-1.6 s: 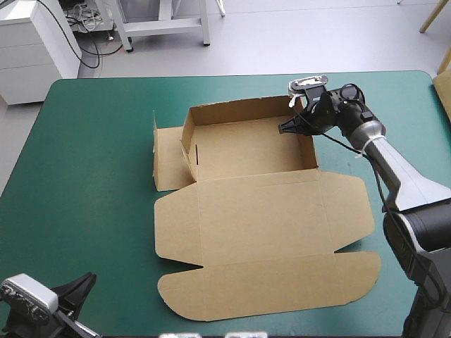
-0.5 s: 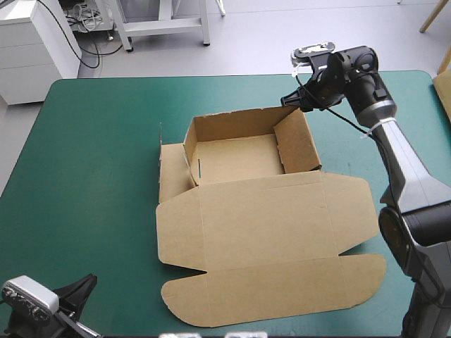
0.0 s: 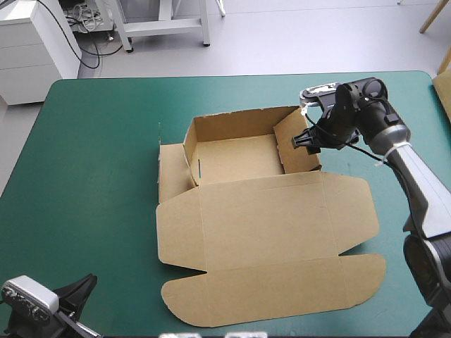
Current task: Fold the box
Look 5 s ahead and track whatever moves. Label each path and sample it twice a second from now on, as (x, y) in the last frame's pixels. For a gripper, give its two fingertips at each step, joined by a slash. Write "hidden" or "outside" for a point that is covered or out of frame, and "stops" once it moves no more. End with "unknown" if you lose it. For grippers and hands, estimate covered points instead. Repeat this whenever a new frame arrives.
brown cardboard box: (266, 218) (273, 217) (280, 210) (286, 181) (293, 195) (298, 192) (297, 183) (288, 181) (279, 182) (276, 186) (273, 190)
left gripper: (91, 275)/(96, 277) (91, 275)/(96, 277) (91, 274)/(96, 278) (87, 269)/(102, 277) (77, 250)/(114, 268) (117, 219)/(125, 230) (97, 165)/(103, 172) (116, 153)/(120, 158) (147, 153)/(147, 156) (160, 142)/(160, 145) (172, 130)/(172, 134)
right gripper: (308, 151)/(319, 150) (311, 148)/(319, 147) (318, 140)/(324, 139) (343, 124)/(349, 123) (347, 136)/(352, 135) (355, 135)/(361, 134) (362, 129)/(368, 128) (359, 127)/(364, 126) (351, 126)/(357, 125) (337, 127)/(342, 126) (322, 127)/(328, 127)

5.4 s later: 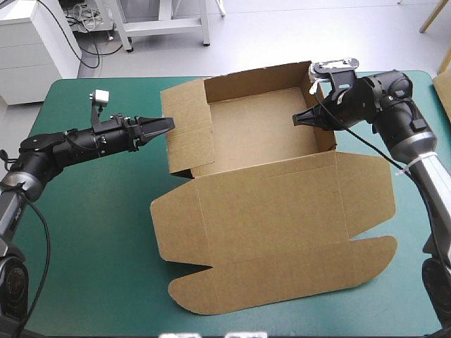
brown cardboard box: (269, 190) (257, 190) (233, 197) (230, 208) (233, 212) (234, 211) (235, 209) (235, 208) (235, 208) (235, 208) (249, 203)
left gripper: (173, 120)/(174, 125) (168, 131)/(169, 136) (155, 142)/(159, 142) (158, 146)/(162, 147) (166, 151)/(171, 151) (167, 145)/(173, 145) (165, 137)/(173, 138) (154, 123)/(163, 123) (129, 130)/(136, 130) (103, 177)/(107, 180) (83, 269)/(90, 272)
right gripper: (316, 127)/(322, 126) (292, 123)/(297, 122) (278, 132)/(284, 131) (276, 138)/(282, 137) (277, 146)/(283, 145) (273, 139)/(280, 139) (268, 130)/(276, 129) (269, 116)/(278, 116) (274, 112)/(284, 111) (273, 126)/(282, 126) (286, 138)/(292, 138)

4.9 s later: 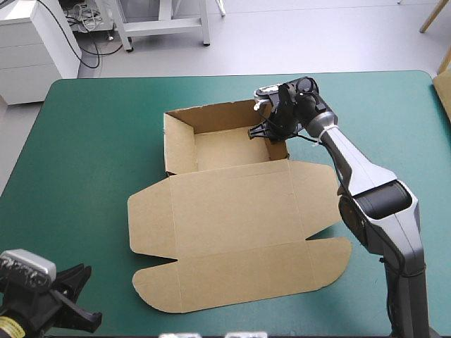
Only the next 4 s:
brown cardboard box: (235, 208) (283, 187) (316, 182) (347, 180) (377, 178) (382, 177) stops
left gripper: (83, 265)/(90, 268) (82, 278)/(88, 280) (81, 280)/(87, 282) (80, 280)/(86, 282) (79, 280)/(85, 282) (79, 280)/(85, 282) (81, 279)/(86, 281) (84, 271)/(90, 273) (84, 270)/(90, 273)
right gripper: (271, 142)/(277, 141) (324, 129)/(330, 129) (363, 115)/(369, 116) (398, 101)/(406, 103) (434, 88)/(443, 90) (378, 95)/(387, 98) (378, 163)/(389, 162) (375, 227)/(430, 224) (372, 241)/(432, 235)

